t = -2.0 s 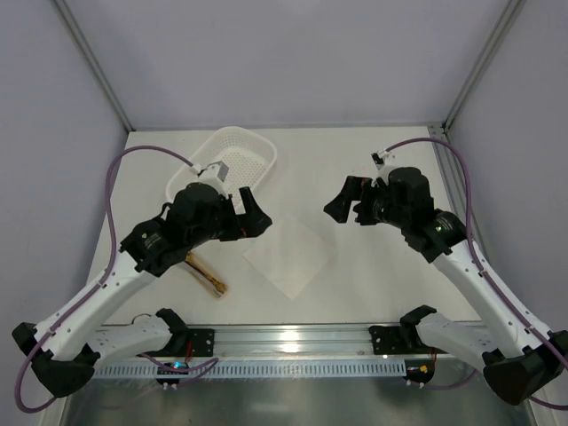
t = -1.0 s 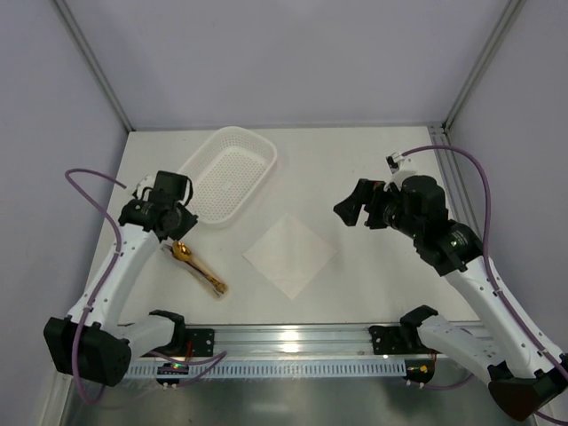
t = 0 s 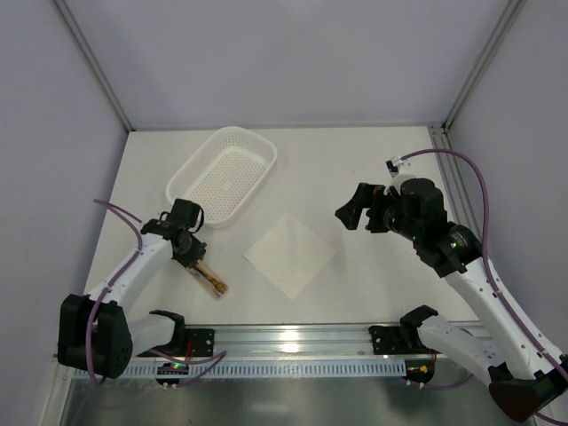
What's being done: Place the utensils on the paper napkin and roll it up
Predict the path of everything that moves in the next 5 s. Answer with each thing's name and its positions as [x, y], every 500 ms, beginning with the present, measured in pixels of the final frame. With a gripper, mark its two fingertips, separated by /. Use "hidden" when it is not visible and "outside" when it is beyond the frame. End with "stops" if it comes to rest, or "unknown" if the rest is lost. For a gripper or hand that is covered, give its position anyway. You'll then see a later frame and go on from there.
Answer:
gold spoon: [198, 267] [198, 267] [198, 267] [198, 267] [197, 265] [200, 258] [232, 241] [277, 230] [292, 236] stops
robot's left gripper: [196, 262]/[199, 258] [196, 267]/[198, 264] [197, 271]/[201, 267] [198, 269]/[198, 268] [197, 264]/[197, 263] [193, 260]/[193, 260] [216, 238]/[216, 237] [279, 225]/[279, 225] [293, 233]/[293, 233] [294, 236]/[295, 236] [294, 238]/[294, 238]

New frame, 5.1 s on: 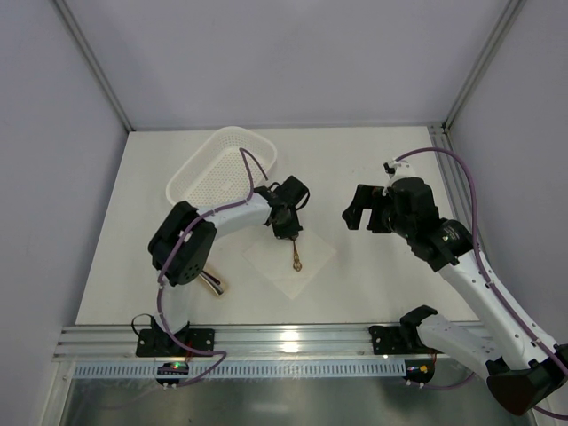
silver knife: [194, 269] [194, 269] [194, 269] [194, 269] [194, 269] [194, 269] [194, 269] [195, 269] [195, 270] [205, 261] [231, 234]
robot's left gripper: [294, 238]/[295, 238] [293, 240]/[295, 239] [291, 240]/[295, 239] [270, 199]/[278, 196] [196, 230]/[202, 225] [191, 260]/[195, 254] [194, 272]/[199, 266] [194, 274]/[200, 268] [196, 272]/[198, 269] [194, 266]/[196, 264] [223, 228]/[226, 227]

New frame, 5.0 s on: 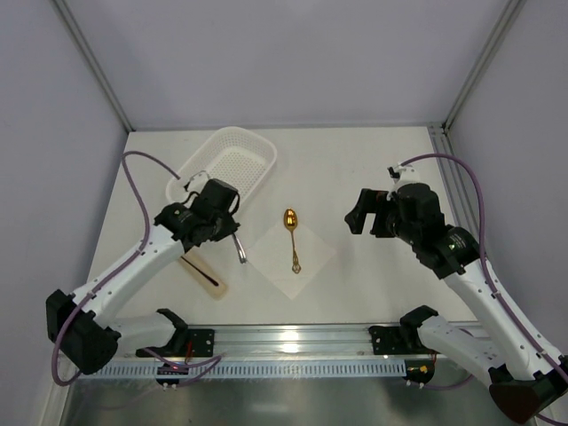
gold spoon: [293, 238] [293, 238] [293, 238] [293, 238] [293, 238] [293, 237] [296, 235] [302, 233] stops
silver knife: [233, 232] [273, 230] [287, 233] [289, 235] [289, 236] [289, 236] [290, 235] [294, 234] stops
robot's left gripper: [228, 227]/[231, 226] [277, 227]/[280, 226] [286, 234]/[289, 234] [289, 235]/[292, 234] [289, 236]/[292, 235] [288, 237]/[292, 236] [288, 236]/[294, 234] [281, 219]/[288, 218] [252, 230]/[260, 228] [293, 233]/[301, 233] [293, 238]/[301, 238]
robot's right gripper: [347, 217]/[378, 218] [348, 218]/[379, 219] [348, 218]/[378, 219] [348, 217]/[379, 218] [349, 217]/[380, 218] [349, 217]/[380, 218] [350, 216]/[382, 217] [347, 217]/[378, 217] [329, 233]/[341, 231] [332, 229]/[340, 228] [340, 223]/[349, 223]

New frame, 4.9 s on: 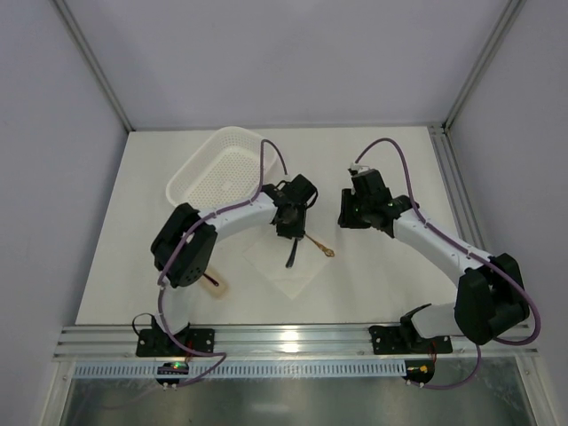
silver knife: [296, 233] [296, 234] [295, 234] [285, 232] [268, 229] [264, 228] [264, 229] [265, 229] [270, 228] [278, 232] [284, 233]
robot's left gripper: [293, 238]/[300, 239] [293, 239]/[300, 239] [295, 239]/[297, 240] [283, 230]/[286, 229] [265, 233]/[268, 232] [264, 229]/[266, 228] [264, 229]/[266, 228] [263, 231]/[266, 230] [268, 227]/[271, 226] [278, 233]/[280, 232] [285, 237]/[287, 236]
robot's right gripper: [340, 222]/[348, 222] [341, 223]/[350, 223] [340, 223]/[348, 223] [321, 229]/[328, 227] [307, 239]/[313, 235] [310, 238]/[313, 235] [309, 238]/[311, 236] [310, 237]/[310, 237] [306, 233]/[306, 233] [303, 234]/[303, 234] [298, 236]/[298, 236]

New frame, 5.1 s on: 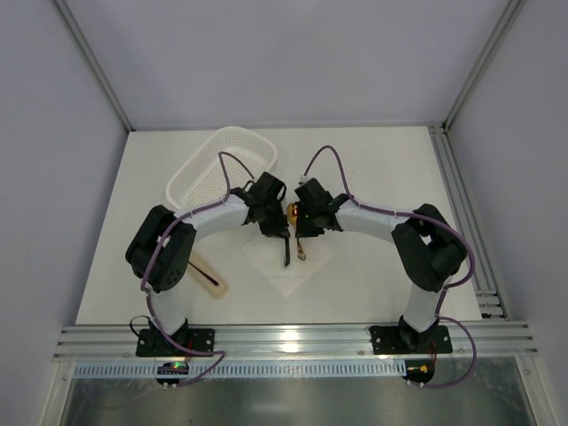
purple fork: [190, 264] [190, 264] [190, 264] [190, 264] [190, 264] [190, 264] [190, 264] [190, 264] [190, 264] [188, 260] [201, 243]
robot's left gripper: [286, 236]/[289, 235] [289, 237]/[291, 236] [289, 238]/[291, 237] [288, 238]/[291, 237] [288, 239]/[292, 238] [287, 237]/[294, 235] [235, 213]/[243, 208] [190, 262]/[194, 257] [193, 271]/[196, 267] [194, 268]/[194, 268] [185, 245]/[185, 245]
robot's right gripper: [297, 236]/[298, 236] [295, 237]/[297, 237] [296, 238]/[298, 238] [302, 234]/[305, 234] [304, 231]/[308, 231] [306, 226]/[310, 226] [309, 230]/[313, 229] [312, 229]/[316, 229] stops

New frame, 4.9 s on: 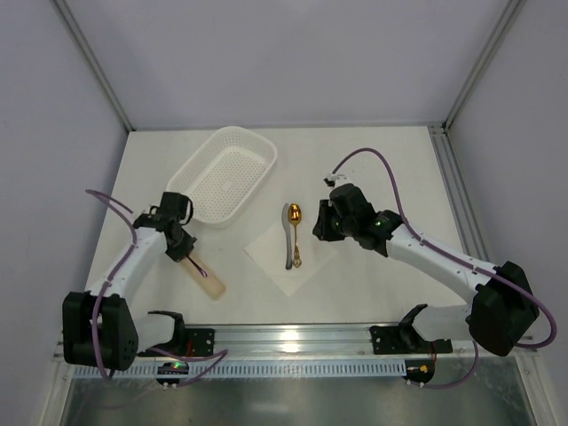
purple fork: [183, 252] [250, 221] [295, 227] [293, 230] [290, 232] stops
robot's left gripper: [185, 255]/[186, 255] [249, 221]/[249, 221] [296, 230]/[297, 230] [294, 232]/[295, 232] [292, 235]/[292, 235] [289, 234]/[290, 234] [289, 236]/[291, 236] [288, 237]/[291, 236] [286, 237]/[290, 237] [236, 216]/[245, 211] [216, 228]/[241, 215]
robot's right gripper: [314, 232]/[319, 231] [326, 223]/[331, 223] [332, 224]/[337, 224] [333, 225]/[337, 226] [334, 226]/[339, 227] [335, 226]/[340, 227] [336, 225]/[340, 226] [336, 225]/[341, 225] [330, 229]/[337, 229] [297, 263]/[311, 252] [290, 295]/[302, 275]

